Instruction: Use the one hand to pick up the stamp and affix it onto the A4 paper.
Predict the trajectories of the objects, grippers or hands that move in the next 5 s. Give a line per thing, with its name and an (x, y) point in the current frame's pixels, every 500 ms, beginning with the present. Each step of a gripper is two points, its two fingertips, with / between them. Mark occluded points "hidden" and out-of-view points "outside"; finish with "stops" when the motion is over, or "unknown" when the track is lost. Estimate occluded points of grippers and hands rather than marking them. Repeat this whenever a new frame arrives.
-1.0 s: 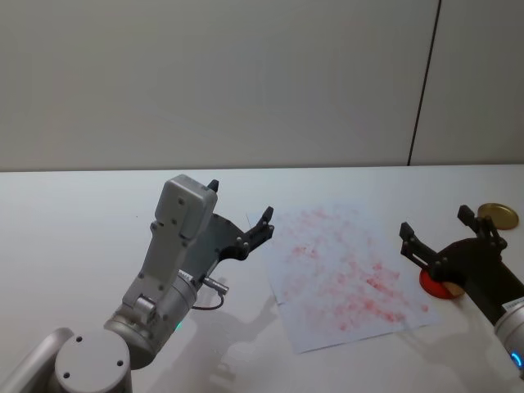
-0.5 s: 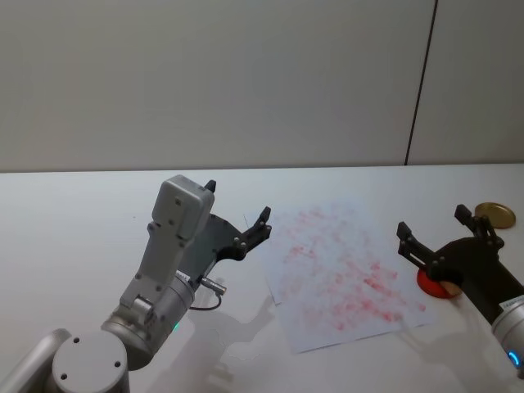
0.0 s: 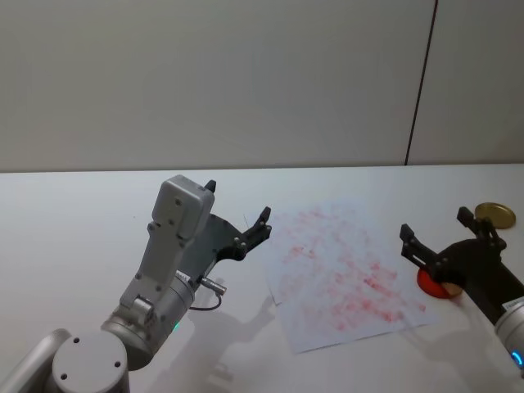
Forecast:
wooden stamp: (452, 277) (452, 277) (452, 277) (452, 277) (452, 277) (440, 275) (410, 269) (380, 264) (362, 274) (353, 293) (343, 312)
robot's right gripper: (401, 241)/(453, 224) (416, 260)/(465, 244) (422, 278)/(469, 263) (422, 288)/(468, 273) (427, 288)/(459, 278) (437, 284)/(448, 280) (417, 273)/(427, 268) (369, 271)/(379, 265) (343, 290)/(352, 284) (334, 315)/(343, 308) (332, 329)/(341, 322)

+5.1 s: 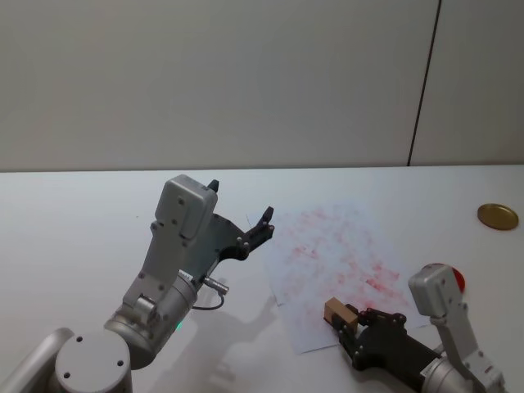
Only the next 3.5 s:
wooden stamp: (341, 316) (341, 317) (353, 287) (397, 262) (433, 245) (443, 254) (447, 263) (450, 267)
robot's right gripper: (332, 330)/(341, 323) (333, 332)/(342, 325) (347, 291)/(356, 285) (394, 255)/(404, 249) (425, 256)/(436, 252) (436, 265)/(446, 262) (437, 274)/(447, 270) (428, 277)/(457, 267)

